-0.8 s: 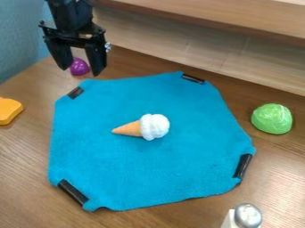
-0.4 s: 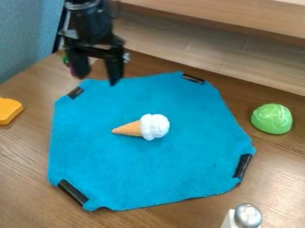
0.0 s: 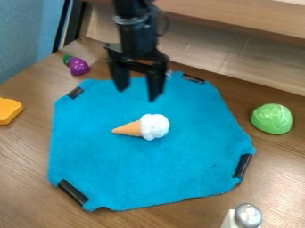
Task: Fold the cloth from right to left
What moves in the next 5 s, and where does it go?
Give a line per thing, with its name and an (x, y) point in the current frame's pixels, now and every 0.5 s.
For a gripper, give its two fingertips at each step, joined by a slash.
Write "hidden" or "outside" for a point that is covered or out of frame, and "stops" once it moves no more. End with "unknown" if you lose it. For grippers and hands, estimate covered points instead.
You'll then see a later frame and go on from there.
blue cloth: (144, 139) (144, 139) (144, 139) (144, 139) (144, 139) (144, 139) (145, 140) (134, 135) (123, 131) (120, 127) (119, 118)
black robot gripper: (121, 91)/(152, 100) (175, 111)/(207, 125) (209, 127)/(243, 145) (228, 143)/(265, 163) (227, 156)/(264, 177) (230, 160)/(261, 177) (235, 165)/(244, 167) (213, 137)/(220, 137) (190, 109)/(197, 107) (152, 88)/(160, 86) (121, 69)/(129, 67)

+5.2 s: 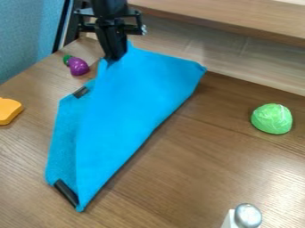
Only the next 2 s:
blue cloth: (119, 114) (112, 123) (104, 129) stops
black robot gripper: (110, 61)/(117, 60) (97, 76)/(104, 75) (89, 97)/(96, 95) (82, 103)/(92, 105) (72, 94)/(99, 99)

